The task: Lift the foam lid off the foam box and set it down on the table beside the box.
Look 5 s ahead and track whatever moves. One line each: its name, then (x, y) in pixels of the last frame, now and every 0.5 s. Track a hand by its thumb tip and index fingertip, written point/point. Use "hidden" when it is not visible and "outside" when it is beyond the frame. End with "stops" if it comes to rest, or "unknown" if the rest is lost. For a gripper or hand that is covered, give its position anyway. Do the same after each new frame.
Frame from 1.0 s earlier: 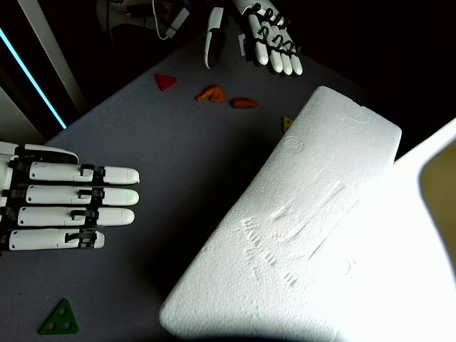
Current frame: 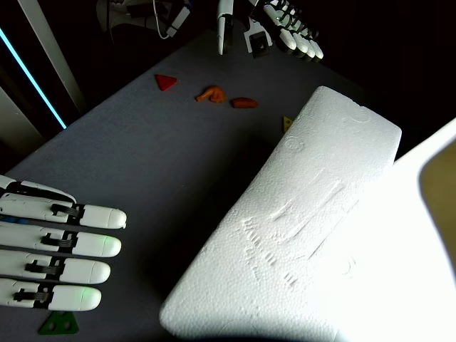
white foam lid: (294, 222) (294, 222) (294, 222) (294, 222) (294, 222) (295, 222) (296, 222) (297, 223) (298, 223) (298, 219) (298, 202)
left robot hand: (76, 202)/(126, 219) (107, 232)/(154, 275) (138, 262)/(181, 331) (154, 273)/(195, 341) (166, 279)/(205, 341) (174, 281)/(210, 341) (181, 281)/(215, 341) (186, 282)/(217, 341) (187, 285)/(217, 341) (185, 281)/(217, 341) (182, 264)/(221, 341)
right robot hand: (222, 54)/(294, 49) (249, 67)/(331, 58) (276, 80)/(369, 67) (283, 90)/(376, 80) (286, 100)/(376, 95) (287, 105)/(376, 103) (287, 109)/(376, 110) (290, 111)/(375, 113) (296, 110)/(370, 111) (294, 107)/(378, 108) (303, 88)/(385, 79)

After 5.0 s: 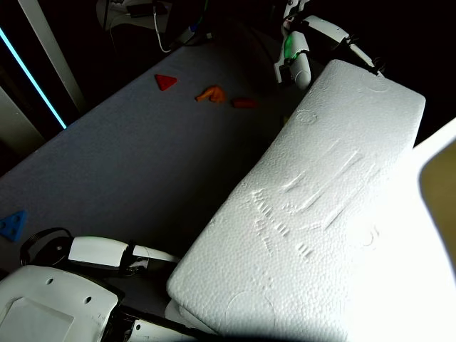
white foam lid: (298, 202) (288, 193) (266, 173) (248, 153) (228, 146) (209, 144) (191, 148) (179, 161) (182, 182) (184, 190) (186, 193)
left robot hand: (182, 264)/(221, 341) (167, 249)/(206, 337) (126, 217)/(193, 309) (93, 192)/(155, 262) (78, 183)/(130, 243) (64, 175)/(115, 228) (53, 180)/(103, 227) (47, 189)/(94, 237) (48, 207)/(95, 256) (57, 196)/(107, 242) (70, 179)/(123, 219)
right robot hand: (303, 88)/(385, 79) (293, 79)/(380, 66) (280, 59)/(375, 47) (267, 39)/(361, 22) (254, 39)/(341, 23) (235, 39)/(319, 31) (217, 45)/(296, 48) (206, 55)/(276, 71) (201, 64)/(264, 84) (206, 62)/(273, 76) (213, 56)/(286, 63)

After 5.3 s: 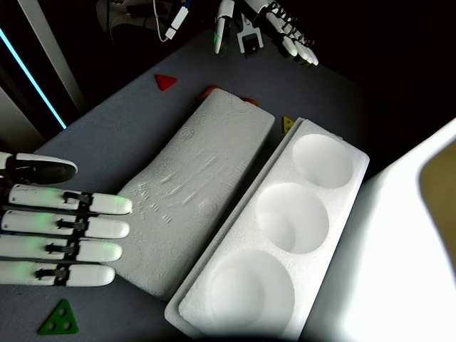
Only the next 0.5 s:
left robot hand: (77, 169)/(133, 206) (107, 165)/(167, 192)
right robot hand: (217, 53)/(294, 56) (206, 68)/(278, 81)

